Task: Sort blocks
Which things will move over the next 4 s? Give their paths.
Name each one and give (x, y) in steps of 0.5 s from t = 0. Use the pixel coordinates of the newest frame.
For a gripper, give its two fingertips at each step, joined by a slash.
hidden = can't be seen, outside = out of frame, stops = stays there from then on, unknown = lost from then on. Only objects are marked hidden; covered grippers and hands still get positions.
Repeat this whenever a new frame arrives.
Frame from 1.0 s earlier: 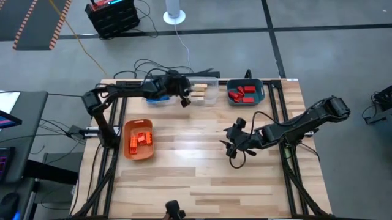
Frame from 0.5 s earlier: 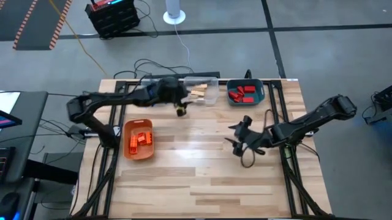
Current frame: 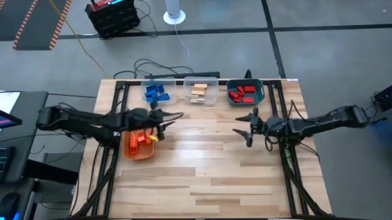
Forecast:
robot's left gripper: (175, 114)/(176, 121) (162, 125)/(163, 130) (152, 137)/(152, 139) (151, 140)/(151, 142) stops
robot's right gripper: (232, 129)/(235, 118) (241, 117)/(244, 108) (246, 116)/(248, 107) stops

